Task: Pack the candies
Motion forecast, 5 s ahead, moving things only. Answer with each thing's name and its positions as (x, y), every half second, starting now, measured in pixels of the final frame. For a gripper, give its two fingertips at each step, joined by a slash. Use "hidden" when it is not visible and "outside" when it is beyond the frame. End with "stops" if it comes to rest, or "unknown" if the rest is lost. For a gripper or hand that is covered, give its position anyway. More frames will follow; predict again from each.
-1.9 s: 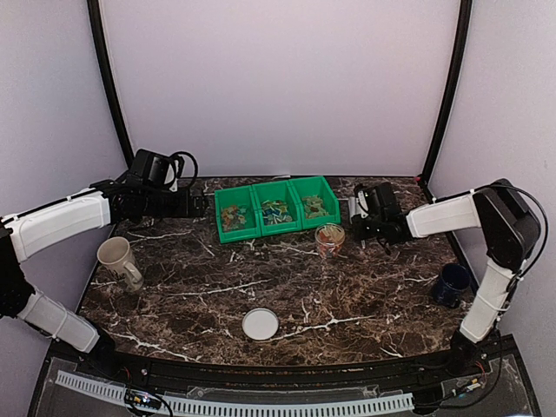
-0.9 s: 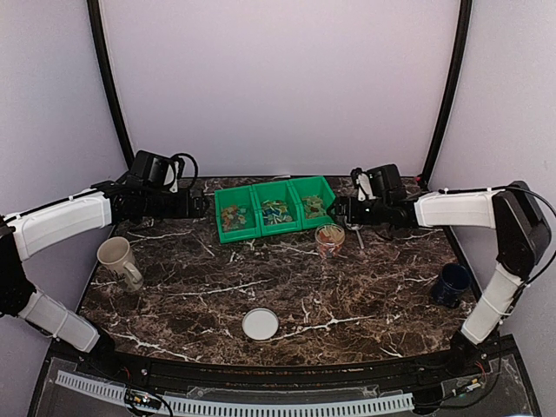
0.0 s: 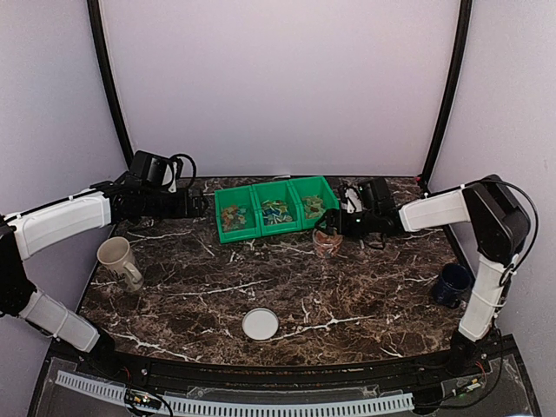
clear candy jar: (328, 242) (307, 256) (297, 262) stops
round metal lid: (260, 324) (260, 324) (260, 324) (260, 324) (260, 324) (260, 324) (261, 324) (261, 324) (261, 322) (273, 299) (283, 276)
robot's left gripper: (177, 207)/(207, 204) (177, 208)/(206, 204) (189, 211)/(215, 210) (229, 226)/(247, 241) (262, 281)/(266, 308) (264, 326)/(262, 347) (262, 332)/(261, 346) (260, 340)/(260, 345) (260, 342)/(260, 342) (273, 316)/(273, 316) (281, 289)/(281, 290)
robot's right gripper: (316, 225)/(336, 229) (292, 240)/(311, 242) (285, 238)/(307, 235) (321, 218)/(348, 211) (342, 225)/(369, 218) (342, 226)/(368, 219) (341, 226)/(367, 219) (341, 226)/(368, 219) (342, 222)/(367, 213) (347, 229)/(367, 208) (335, 240)/(350, 211)

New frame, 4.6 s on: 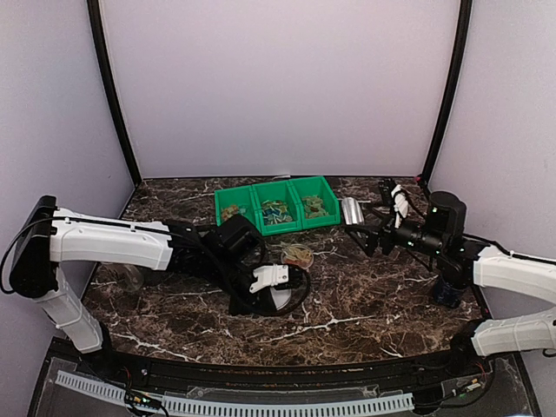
round metal lid: (275, 295) (284, 272) (289, 270) (286, 280) (286, 286) (287, 287) (287, 286) (287, 285) (287, 275) (287, 248) (295, 236)
robot's left gripper: (274, 312)/(274, 312) (281, 286)/(281, 287) (283, 281)/(283, 281) (274, 290)/(274, 290) (271, 293)/(270, 293) (271, 292)/(271, 292) (272, 291)/(272, 291) (272, 291)/(272, 291) (273, 263)/(267, 279) (248, 210)/(259, 231) (239, 212)/(254, 232)
robot's right gripper: (346, 229)/(365, 207) (332, 241)/(346, 211) (327, 268)/(331, 223) (311, 275)/(303, 242) (306, 284)/(298, 261) (303, 287)/(296, 268) (298, 289)/(292, 275) (297, 286)/(294, 280) (296, 282)/(295, 276) (302, 245)/(302, 242) (306, 228)/(307, 227)

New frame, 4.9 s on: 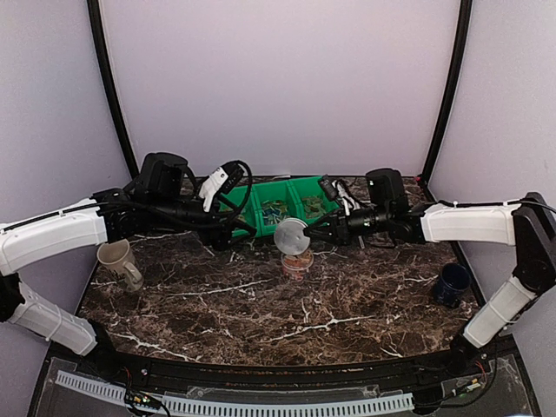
round metal lid: (292, 236) (314, 232) (334, 238) (338, 257) (337, 261) stops
robot's left gripper: (240, 212)/(254, 232) (237, 217)/(252, 237) (235, 218)/(254, 241) (242, 232)/(265, 245) (253, 241)/(273, 249) (275, 253)/(286, 253) (285, 256)/(291, 256) (287, 257)/(291, 268) (289, 254)/(293, 277) (293, 256)/(298, 282) (293, 256)/(299, 280)
robot's right gripper: (305, 233)/(306, 231) (327, 227)/(329, 228) (349, 231)/(351, 233) (350, 251)/(353, 254) (356, 256)/(365, 259) (352, 235)/(375, 231) (353, 225)/(378, 219) (352, 230)/(376, 222) (353, 230)/(378, 222) (347, 227)/(372, 218) (342, 235)/(368, 223)

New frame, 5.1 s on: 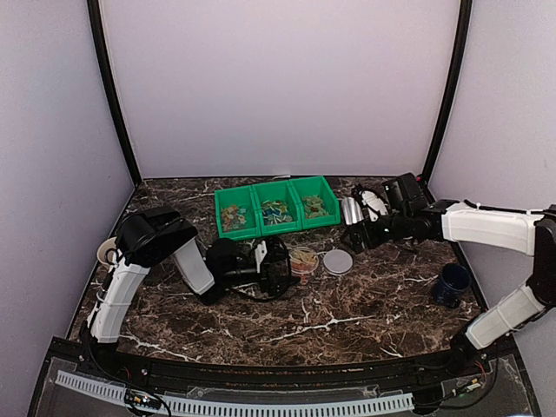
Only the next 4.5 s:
round metal lid: (337, 262) (337, 262) (337, 262) (337, 262) (337, 262) (337, 262) (339, 255) (325, 243) (310, 244) (307, 255)
robot's right gripper: (341, 240)/(366, 227) (332, 261)/(357, 245) (327, 267)/(351, 252) (324, 267)/(350, 252) (324, 266)/(350, 252) (325, 266)/(348, 253) (326, 262)/(349, 249) (320, 244)/(342, 230) (297, 254)/(317, 236) (295, 264)/(313, 244)

